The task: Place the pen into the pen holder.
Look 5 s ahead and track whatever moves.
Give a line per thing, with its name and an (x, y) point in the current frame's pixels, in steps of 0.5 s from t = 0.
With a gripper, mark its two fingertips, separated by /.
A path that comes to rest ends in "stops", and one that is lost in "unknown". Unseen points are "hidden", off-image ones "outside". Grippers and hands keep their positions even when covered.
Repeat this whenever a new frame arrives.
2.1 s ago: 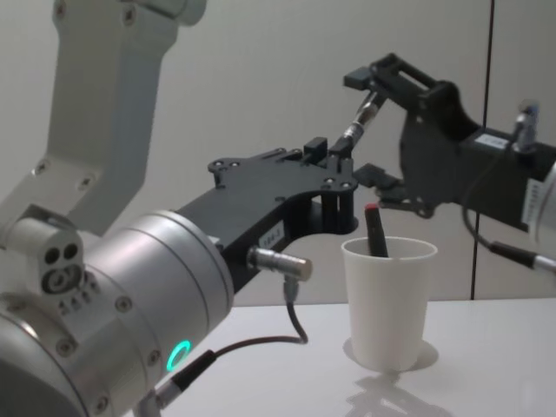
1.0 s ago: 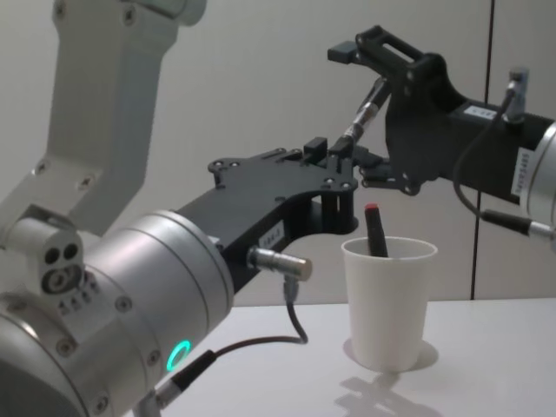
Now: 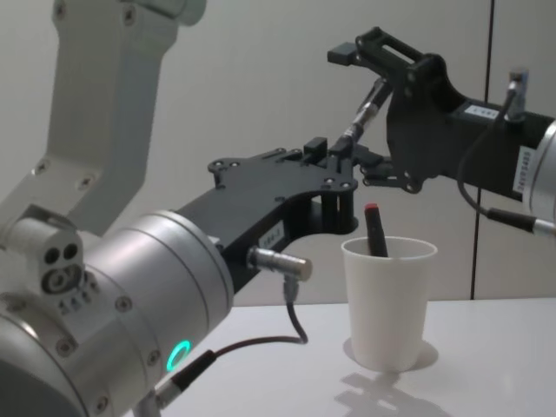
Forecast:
black ballpoint pen: (353, 133) (353, 133) (352, 133) (352, 133) (353, 133) (354, 133) (355, 132) (403, 107) (442, 92) (450, 102) (455, 117)
left gripper: (321, 147)/(345, 149) (321, 147)/(345, 149) (321, 147)/(345, 149) (321, 147)/(345, 149) (321, 147)/(345, 149) (318, 146)/(349, 150) (300, 143)/(373, 153) (287, 142)/(387, 155) (281, 142)/(394, 156) stops
right gripper: (333, 56)/(347, 151) (334, 65)/(345, 146) (337, 83)/(342, 132) (339, 95)/(341, 124) (340, 99)/(342, 121) (341, 100)/(342, 121) (342, 99)/(344, 119) (387, 73)/(391, 94) (423, 59)/(428, 76) (426, 71)/(434, 77) (428, 89)/(438, 88)

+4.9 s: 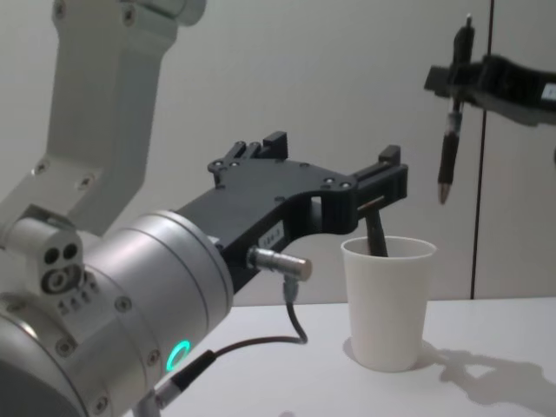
black ballpoint pen: (455, 109) (454, 128) (440, 138) (422, 153) (398, 230) (381, 284) (376, 291) stops
left gripper: (281, 142)/(394, 156) (281, 142)/(394, 156) (281, 142)/(394, 156) (281, 142)/(394, 156) (281, 142)/(394, 156) (281, 142)/(394, 156) (281, 142)/(394, 156) (281, 142)/(394, 156) (292, 143)/(382, 155) (310, 145)/(361, 151) (319, 146)/(349, 150)
right gripper: (429, 80)/(439, 79) (426, 103)/(436, 101) (413, 114)/(423, 112) (396, 130)/(405, 128) (378, 143)/(390, 140) (363, 147)/(389, 144) (362, 146)/(399, 145) (378, 140)/(415, 144) (408, 143)/(445, 148) (442, 151)/(478, 155) (448, 153)/(484, 157)

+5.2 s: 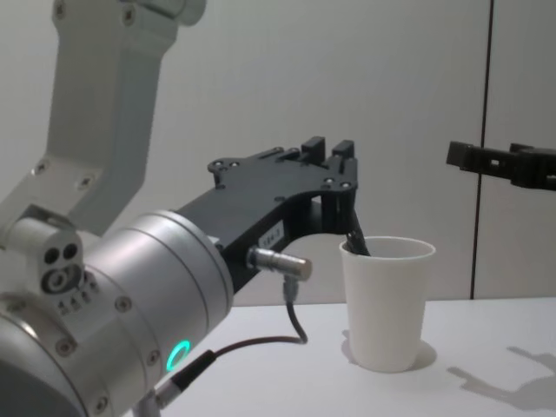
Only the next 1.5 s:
left gripper: (320, 147)/(347, 150) (296, 146)/(373, 157) (247, 165)/(324, 184) (197, 184)/(276, 210)
right gripper: (450, 154)/(486, 157) (452, 155)/(487, 159) (463, 190)/(520, 185) (474, 224)/(553, 212)

